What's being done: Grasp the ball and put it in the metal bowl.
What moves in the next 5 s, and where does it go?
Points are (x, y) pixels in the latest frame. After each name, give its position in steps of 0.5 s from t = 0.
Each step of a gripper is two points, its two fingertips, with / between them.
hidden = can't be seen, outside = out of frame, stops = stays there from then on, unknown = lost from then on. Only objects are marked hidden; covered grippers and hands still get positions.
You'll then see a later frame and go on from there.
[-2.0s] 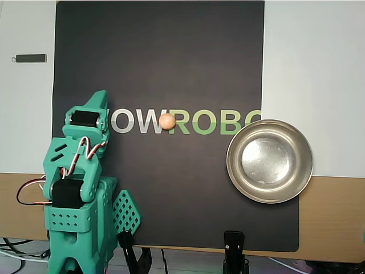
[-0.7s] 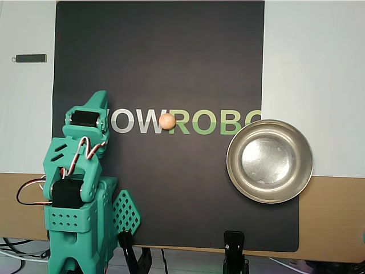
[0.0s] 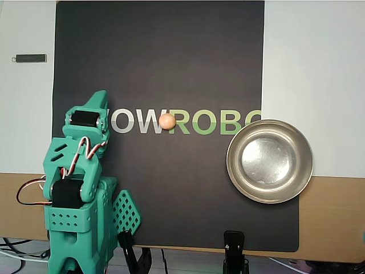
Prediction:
green robot gripper: (103, 91)/(104, 96) (103, 91)/(104, 96) (103, 92)/(104, 96) (102, 97)/(103, 102) (99, 111)/(99, 116) (97, 110)/(97, 115) (101, 101)/(100, 105) (103, 98)/(102, 103) (107, 98)/(106, 102) (113, 100)/(112, 104) (116, 102)/(115, 106)

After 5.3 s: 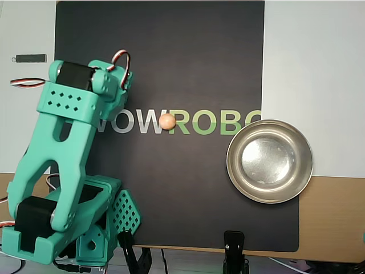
green robot gripper: (118, 103)/(117, 108) (120, 103)/(118, 108) (130, 106)/(128, 110) (144, 112)/(141, 116) (157, 119)/(154, 123) (163, 120)/(159, 123) (165, 119)/(161, 122) (163, 117)/(159, 121) (161, 118)/(158, 122) (160, 121)/(156, 124) (160, 121)/(157, 124)

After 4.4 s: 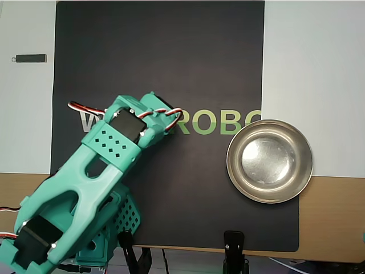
green robot gripper: (160, 120)/(156, 124) (160, 121)/(157, 124) (161, 121)/(158, 125) (163, 120)/(158, 125) (169, 114)/(158, 125) (173, 111)/(158, 125) (173, 111)/(158, 125) (172, 113)/(157, 127) stops

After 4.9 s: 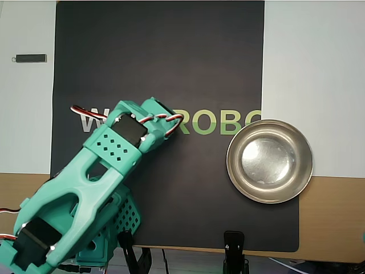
green robot gripper: (170, 114)/(155, 128) (171, 113)/(156, 127) (172, 112)/(157, 127) (174, 111)/(159, 126) (176, 110)/(160, 125) (177, 109)/(162, 124) (176, 110)/(161, 125) (174, 112)/(160, 127) (173, 113)/(160, 127) (173, 113)/(160, 127) (170, 116)/(160, 127)

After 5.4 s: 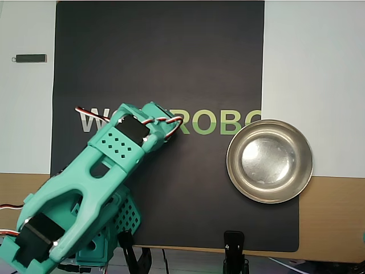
green robot gripper: (169, 117)/(160, 127) (169, 117)/(160, 127) (176, 109)/(166, 119) (179, 101)/(169, 112) (180, 97)/(170, 107) (186, 100)/(176, 109) (205, 113)/(194, 121) (233, 128)/(220, 135) (257, 144)/(243, 149) (265, 152)/(251, 156) (269, 155)/(255, 159)

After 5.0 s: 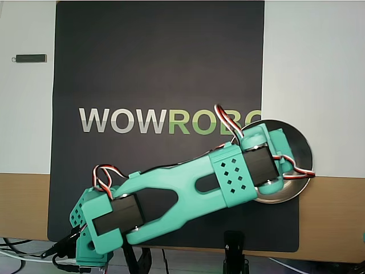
green robot gripper: (269, 155)/(255, 159) (270, 156)/(256, 160) (277, 154)/(256, 160) (275, 154)/(254, 160) (262, 156)/(241, 162) (239, 141)/(220, 151) (193, 105)/(179, 120) (138, 86)/(130, 104) (106, 76)/(103, 95) (98, 70)/(99, 90) (98, 67)/(100, 83)

